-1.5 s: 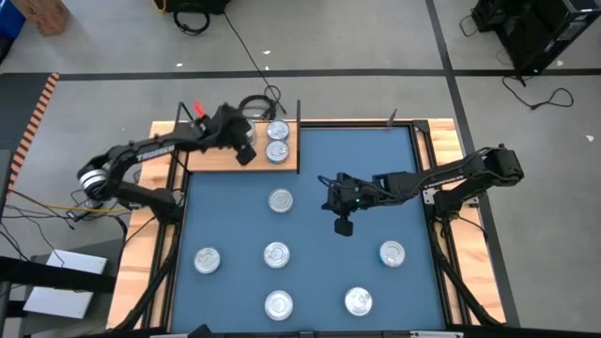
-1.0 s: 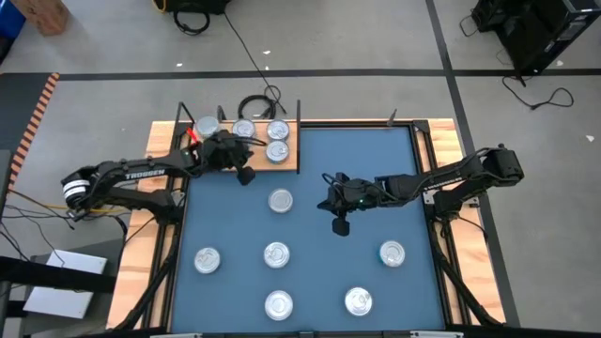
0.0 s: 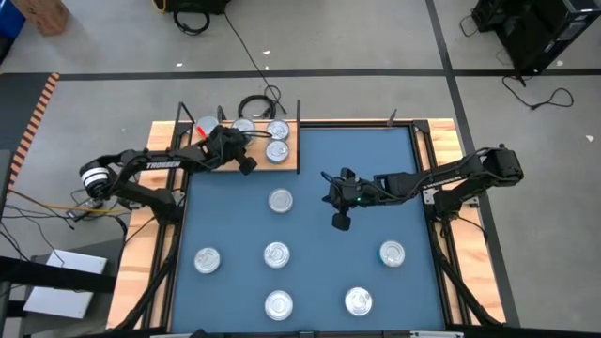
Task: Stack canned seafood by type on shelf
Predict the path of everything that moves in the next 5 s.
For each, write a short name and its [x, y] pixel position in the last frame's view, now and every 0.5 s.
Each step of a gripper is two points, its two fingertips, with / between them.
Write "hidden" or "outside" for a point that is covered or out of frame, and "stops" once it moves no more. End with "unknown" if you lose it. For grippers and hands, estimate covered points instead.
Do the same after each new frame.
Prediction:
silver seafood can: [280, 201] [280, 201] [280, 201] [280, 201] [280, 201] [280, 201] [283, 199] [285, 205] [285, 219] stops
robot's left gripper: [246, 144]/[246, 144] [256, 153]/[256, 154] [273, 172]/[273, 172] [277, 209]/[277, 210] [275, 215]/[274, 222] [277, 209]/[276, 216] [279, 207]/[278, 210] [288, 209]/[288, 209] [286, 215]/[286, 215] [279, 223]/[278, 227] [278, 222]/[276, 227]
robot's right gripper: [323, 201]/[323, 200] [325, 203]/[326, 200] [333, 219]/[335, 213] [331, 228]/[332, 220] [328, 225]/[328, 217] [327, 217]/[327, 209] [326, 216]/[326, 208] [324, 215]/[324, 207] [316, 222]/[315, 212] [305, 230]/[303, 222] [304, 230]/[302, 221]

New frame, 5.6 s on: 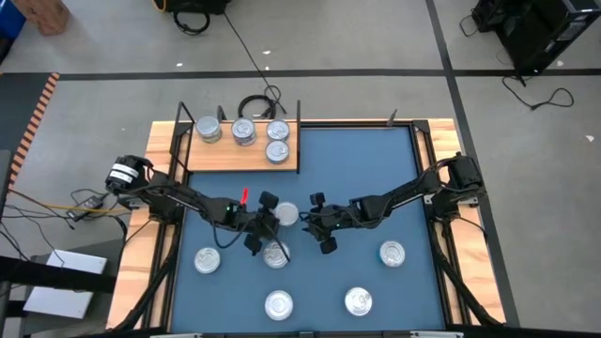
robot's left gripper: [278, 221]/[278, 223] [287, 222]/[287, 222] [293, 214]/[293, 214] [285, 206]/[285, 206] [285, 193]/[285, 193] [278, 192]/[278, 192] [279, 195]/[279, 195] [280, 197]/[280, 197] [279, 201]/[279, 201] stops
robot's right gripper: [303, 229]/[301, 221] [304, 226]/[303, 217] [302, 229]/[301, 214] [302, 233]/[299, 222] [301, 230]/[301, 229] [294, 217]/[294, 217] [296, 225]/[296, 225] [292, 217]/[292, 216] [288, 215]/[288, 214] [286, 212]/[286, 211] [283, 206]/[283, 205]

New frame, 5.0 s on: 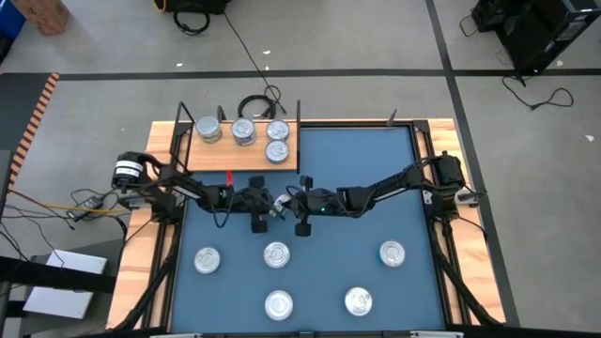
silver seafood can: [281, 207] [281, 207] [280, 208] [280, 208] [279, 207] [279, 207] [279, 207] [279, 207] [279, 207] [273, 199] [260, 182]
robot's left gripper: [278, 204]/[278, 204] [268, 202]/[268, 202] [267, 209]/[271, 218] [272, 204]/[280, 220] [272, 202]/[279, 215] [273, 202]/[280, 216] [274, 204]/[280, 217] [275, 201]/[282, 214] [274, 201]/[280, 213] [275, 203]/[278, 211] [261, 185]/[265, 194]
robot's right gripper: [283, 206]/[283, 205] [283, 208]/[283, 205] [283, 209]/[283, 205] [283, 209]/[283, 205] [283, 208]/[284, 205] [283, 209]/[284, 205] [283, 208]/[283, 205] [283, 208]/[283, 205] [283, 208]/[283, 204] [283, 206]/[284, 203] [294, 196]/[295, 193]

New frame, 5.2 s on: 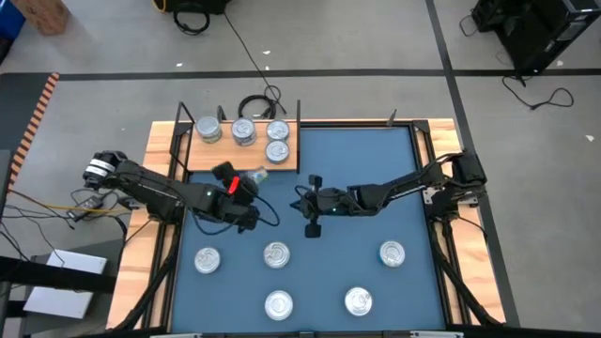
silver seafood can: [255, 177] [219, 164] [211, 160] [210, 158] [209, 156] [208, 156] hidden hidden hidden hidden [208, 158]
robot's left gripper: [247, 175]/[252, 184] [208, 163]/[214, 170] [203, 160]/[209, 166] [202, 154]/[208, 160] [205, 153]/[212, 162] [202, 155]/[211, 166] [212, 161]/[213, 162] [217, 155]/[217, 155] [210, 159]/[210, 160] [209, 162]/[209, 162] [212, 155]/[212, 155]

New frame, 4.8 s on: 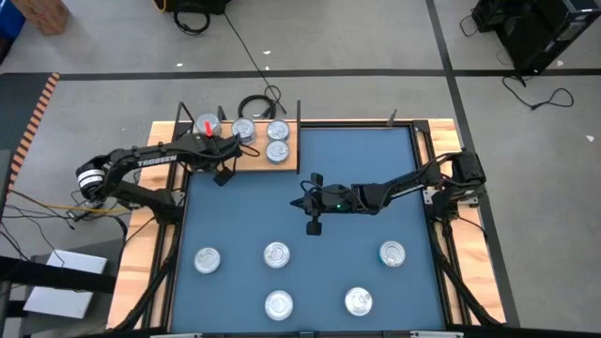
robot's left gripper: [210, 160]/[210, 161] [211, 142]/[211, 142] [209, 128]/[209, 128] [212, 133]/[212, 134] [214, 131]/[214, 131] [210, 129]/[210, 129] [212, 132]/[213, 132] [215, 153]/[215, 153] [210, 164]/[210, 164] [211, 156]/[212, 156] [233, 150]/[233, 150]

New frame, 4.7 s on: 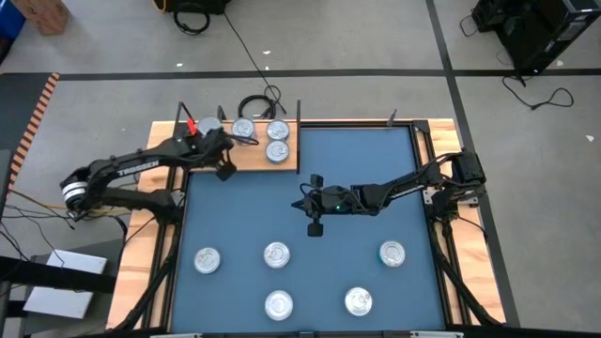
robot's left gripper: [219, 152]/[219, 153] [243, 154]/[243, 154] [256, 180]/[256, 180] [267, 185]/[267, 185] [266, 173]/[266, 173] [270, 188]/[270, 188] [270, 189]/[271, 189] [270, 191]/[270, 191] [267, 194]/[267, 195] stops
robot's right gripper: [292, 206]/[292, 205] [292, 206]/[292, 205] [292, 205]/[293, 203] [289, 200]/[289, 200] [288, 187]/[288, 187] [291, 193]/[291, 193] [292, 210]/[292, 210] [340, 234]/[340, 231] [355, 258]/[355, 252] [352, 290]/[352, 284] [357, 289]/[357, 284]

